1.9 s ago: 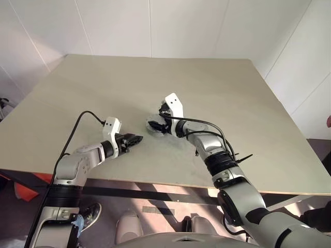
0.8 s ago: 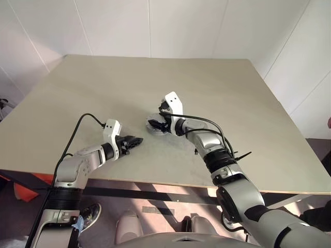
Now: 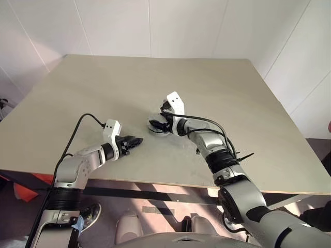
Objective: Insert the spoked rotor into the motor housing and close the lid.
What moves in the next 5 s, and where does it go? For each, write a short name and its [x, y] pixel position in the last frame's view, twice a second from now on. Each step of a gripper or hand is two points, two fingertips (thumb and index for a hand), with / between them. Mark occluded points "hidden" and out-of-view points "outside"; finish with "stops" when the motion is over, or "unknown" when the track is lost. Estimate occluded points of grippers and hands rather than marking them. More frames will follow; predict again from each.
human hand: [329, 126]/[330, 132] outside outside outside [327, 137]/[329, 144] [317, 128]/[314, 134] [298, 119]/[300, 125] [287, 114]/[292, 120] [286, 113]/[291, 119] [285, 112]/[289, 118] [284, 112]/[289, 117]

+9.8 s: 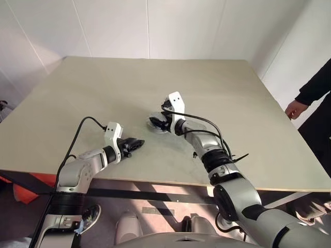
grey round motor housing: [158, 123] [158, 124] [158, 124] [158, 125] [158, 125] [158, 126] [157, 126] [158, 126] [161, 126] [164, 125] [165, 125]
grey round housing lid: [158, 120] [158, 121] [158, 121] [158, 121] [158, 122] [158, 123] [157, 123] [158, 123] [161, 123] [164, 122] [165, 122]
left gripper: [145, 141]/[141, 139] [145, 140]/[141, 139] [145, 140]/[141, 139] [145, 140]/[141, 139] [145, 140]/[141, 139] [146, 140]/[142, 139] [146, 140]/[141, 139] [145, 141]/[141, 140] [146, 142]/[142, 141] [150, 129]/[145, 129] [156, 118]/[153, 117]
right gripper: [149, 118]/[161, 112] [149, 118]/[161, 112] [149, 118]/[161, 112] [149, 118]/[160, 112] [149, 119]/[160, 112] [149, 120]/[160, 113] [149, 121]/[160, 114] [149, 121]/[160, 114] [152, 122]/[162, 114] [154, 121]/[164, 113] [156, 121]/[165, 112]
human hand: [285, 114]/[290, 120] [287, 114]/[291, 120] [287, 114]/[292, 121] [287, 114]/[291, 120] [286, 113]/[291, 120] [287, 114]/[292, 120] [287, 114]/[291, 120] [286, 115]/[290, 121] [288, 117]/[293, 123] [292, 119]/[296, 125] [294, 120]/[298, 126]

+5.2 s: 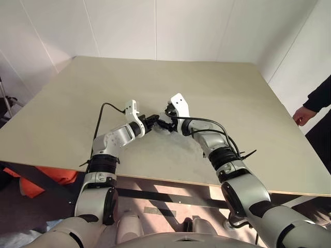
grey round motor housing: [165, 125] [167, 124] [169, 125] [170, 126] [171, 127] [170, 126] [167, 123] [162, 112] [158, 100] [154, 89] [151, 95]
grey round housing lid: [165, 122] [167, 121] [169, 122] [170, 123] [171, 123] [170, 122] [168, 120] [163, 108] [158, 97] [153, 86] [151, 92]
left gripper: [159, 116]/[156, 115] [158, 120]/[155, 119] [160, 121]/[156, 120] [161, 121]/[158, 120] [163, 121]/[160, 120] [161, 121]/[158, 120] [158, 121]/[156, 123] [151, 112]/[151, 118] [145, 103]/[146, 112] [139, 94]/[142, 106] [140, 88]/[144, 103]
right gripper: [156, 120]/[165, 112] [158, 120]/[167, 112] [166, 122]/[173, 117] [174, 123]/[179, 122] [180, 123]/[184, 126] [170, 119]/[181, 129] [162, 120]/[173, 128] [158, 108]/[168, 117] [154, 95]/[164, 107] [149, 83]/[159, 98] [147, 89]/[157, 103]
human hand: [294, 120]/[298, 126] [296, 121]/[300, 127] [300, 123]/[304, 129] [304, 124]/[308, 130] [306, 124]/[311, 131] [305, 124]/[309, 131] [306, 124]/[310, 131] [305, 123]/[310, 130] [305, 121]/[309, 128] stops

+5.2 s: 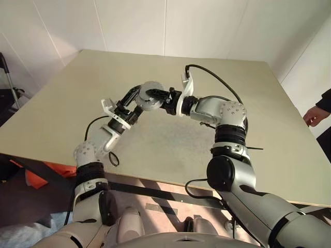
grey round motor housing: [150, 97] [151, 97] [152, 99] [151, 103] [137, 109] [117, 114] [112, 118] [112, 118] [110, 118] stops
grey round housing lid: [150, 94] [151, 95] [152, 96] [151, 100] [137, 106] [117, 111] [112, 115] [112, 115] [110, 115] stops
left gripper: [141, 85]/[144, 102] [148, 86]/[149, 102] [148, 89]/[148, 102] [146, 94]/[146, 106] [133, 99]/[133, 111] [112, 102]/[113, 115] [88, 100]/[89, 116] [95, 102]/[90, 110] [149, 116]/[135, 108] [153, 118]/[139, 111] [153, 116]/[138, 109]
right gripper: [145, 92]/[156, 105] [146, 92]/[157, 105] [148, 94]/[158, 107] [151, 91]/[161, 103] [156, 89]/[166, 100] [159, 91]/[170, 99] [159, 91]/[170, 100] [169, 96]/[181, 97] [186, 107]/[200, 98] [187, 116]/[201, 107] [185, 115]/[199, 106]
human hand: [304, 120]/[308, 127] [303, 119]/[308, 126] [304, 120]/[309, 127] [303, 119]/[308, 126] [303, 120]/[308, 127] [302, 120]/[307, 127] [301, 121]/[306, 128] [309, 133]/[315, 142] [318, 147]/[326, 160] outside outside

